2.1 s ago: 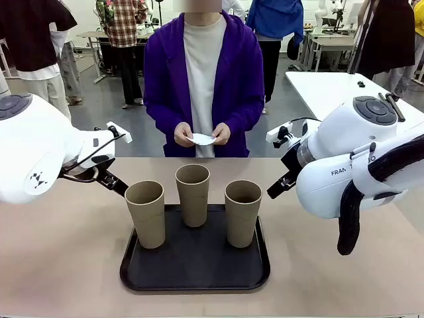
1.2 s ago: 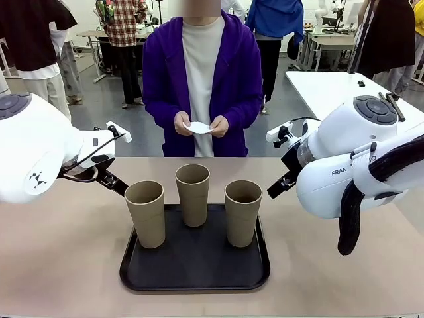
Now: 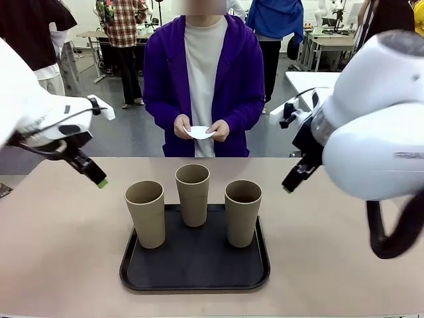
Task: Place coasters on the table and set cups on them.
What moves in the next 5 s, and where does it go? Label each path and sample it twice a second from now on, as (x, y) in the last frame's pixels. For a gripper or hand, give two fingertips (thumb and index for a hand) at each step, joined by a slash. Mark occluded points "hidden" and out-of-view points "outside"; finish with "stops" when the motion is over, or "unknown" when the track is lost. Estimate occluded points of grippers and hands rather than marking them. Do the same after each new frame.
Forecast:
white paper coaster: (200, 133) (199, 131) (199, 133) (198, 133) (199, 132) (198, 131) (197, 132) (204, 136) (259, 157) (313, 179) (324, 184)
white paper coaster: (199, 133) (197, 131) (198, 133) (197, 133) (197, 133) (197, 132) (196, 133) (197, 136) (196, 134) (195, 132) (190, 131)
hand on the right: (207, 131)/(208, 136) (207, 130)/(203, 135) (206, 131)/(207, 136) (205, 131)/(207, 136) (205, 131)/(207, 136) (205, 130)/(206, 135) (205, 131)/(206, 136) (215, 133)/(209, 138) (263, 152)/(263, 154) (312, 171)/(317, 170) (278, 159)/(279, 160)
robot's left gripper: (106, 184)/(84, 167) (82, 191)/(60, 175) (83, 182)/(62, 171) (43, 137)/(49, 153) (14, 162)/(26, 192) (12, 155)/(19, 187) stops
robot's right gripper: (308, 168)/(285, 189) (347, 188)/(320, 212) (344, 185)/(316, 202) (356, 178)/(346, 159) (377, 188)/(377, 159) (400, 202)/(403, 172) (404, 207)/(408, 177) stops

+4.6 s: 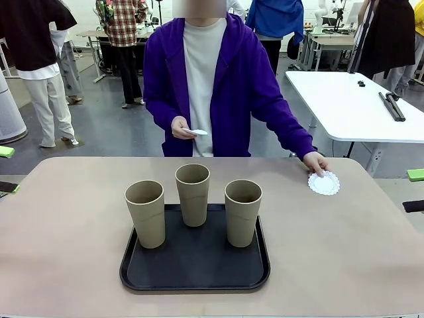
white paper coaster: (195, 132) (189, 131) (184, 130) (181, 131) (186, 133) (193, 134) stops
hand on the left: (188, 129)/(196, 136) (183, 128)/(190, 135) (178, 127)/(183, 134) (176, 129)/(180, 135) (181, 131)/(185, 137) (188, 133)/(192, 138) stops
hand on the right: (321, 175)/(327, 174) (267, 155)/(267, 157) (213, 135)/(207, 140) (190, 128)/(183, 135) (196, 130)/(189, 137) (204, 132)/(198, 138) stops
robot's right gripper: (404, 207)/(407, 177) (404, 207)/(407, 177) (404, 207)/(407, 177) (404, 207)/(407, 177) (400, 176)/(397, 161) (352, 153)/(343, 166) (319, 184)/(309, 203) (315, 182)/(307, 201) (306, 165)/(317, 184) (306, 187)/(325, 208) (291, 191)/(300, 213)

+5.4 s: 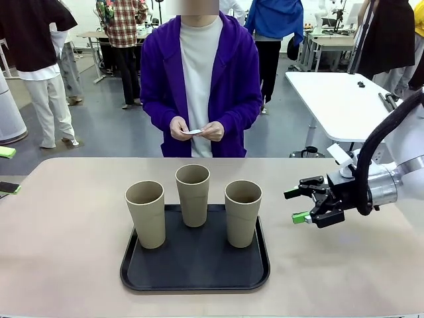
beige cup: (242, 213) (242, 213) (242, 213) (242, 213) (242, 213) (241, 213) (240, 214) (237, 215) (235, 217) stops
robot's right gripper: (285, 197)/(292, 219) (287, 194)/(294, 216) (286, 196)/(292, 218) (270, 207)/(277, 227) (259, 208)/(268, 228) (251, 210)/(260, 228) (242, 214)/(252, 233) (237, 216)/(247, 236) (230, 218)/(241, 239) (224, 219)/(235, 239) (220, 227)/(224, 234)

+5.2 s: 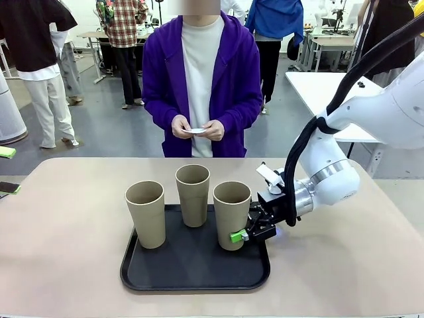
beige cup: (232, 215) (256, 168) (275, 133) (279, 124) (297, 106) (333, 82) (349, 72) (351, 71) (347, 99) (344, 126) (341, 138)
robot's right gripper: (220, 220)/(230, 238) (239, 188)/(249, 207) (262, 135)/(270, 151) (261, 136)/(268, 153) (276, 121)/(280, 135) (326, 88)/(322, 95) (340, 81)/(335, 85) (341, 81)/(336, 85) (336, 106)/(333, 111) (334, 134)/(334, 141) (329, 144)/(331, 152)

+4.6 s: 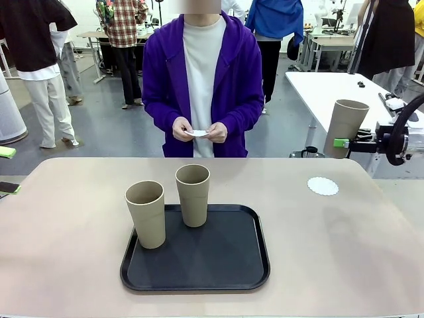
beige cup: (344, 129) (340, 140) (337, 150) (334, 156) (334, 157) (331, 160) (327, 163) stops
robot's right gripper: (333, 135)/(334, 142) (329, 147)/(330, 155) (325, 157)/(327, 166) (323, 162)/(325, 170) (324, 162)/(326, 170) (321, 167)/(324, 176) (316, 168)/(319, 177) (316, 169)/(319, 179) (317, 169)/(321, 179) stops

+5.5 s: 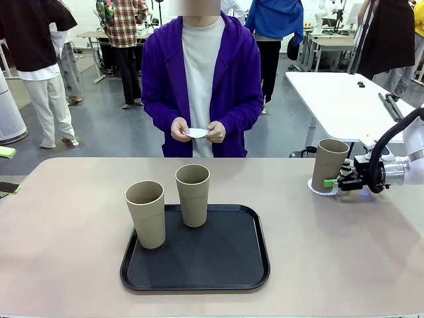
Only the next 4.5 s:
robot's right gripper: (318, 171)/(324, 183) (320, 171)/(326, 184) (326, 173)/(331, 185) (338, 173)/(343, 186) (355, 173)/(352, 189) (367, 170)/(351, 187) (389, 161)/(368, 180) stops

